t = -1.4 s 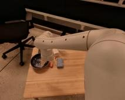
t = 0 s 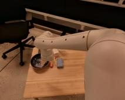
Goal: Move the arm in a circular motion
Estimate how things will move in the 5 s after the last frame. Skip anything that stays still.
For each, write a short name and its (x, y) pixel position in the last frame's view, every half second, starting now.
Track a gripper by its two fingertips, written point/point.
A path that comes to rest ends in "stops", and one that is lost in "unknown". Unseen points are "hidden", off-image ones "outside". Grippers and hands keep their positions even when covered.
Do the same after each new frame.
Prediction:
robot's right gripper: (43, 66)/(56, 65) (43, 66)/(56, 65) (44, 62)/(56, 60) (48, 50)/(59, 49) (50, 50)/(61, 49) (51, 44)/(62, 42) (38, 45)/(49, 42) (33, 52)/(44, 47) (43, 59)/(54, 53) (54, 51)/(65, 49) (54, 45)/(64, 43)

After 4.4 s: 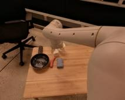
robot's right gripper: (53, 53)/(64, 50) (55, 46)/(66, 44) (45, 47)/(55, 42) (40, 53)/(50, 48) (50, 53)/(60, 49) (55, 47)/(65, 44) (46, 46)/(55, 41) (38, 53)/(48, 47) (45, 58)/(55, 52) (53, 51)/(64, 48) (52, 44)/(63, 41)

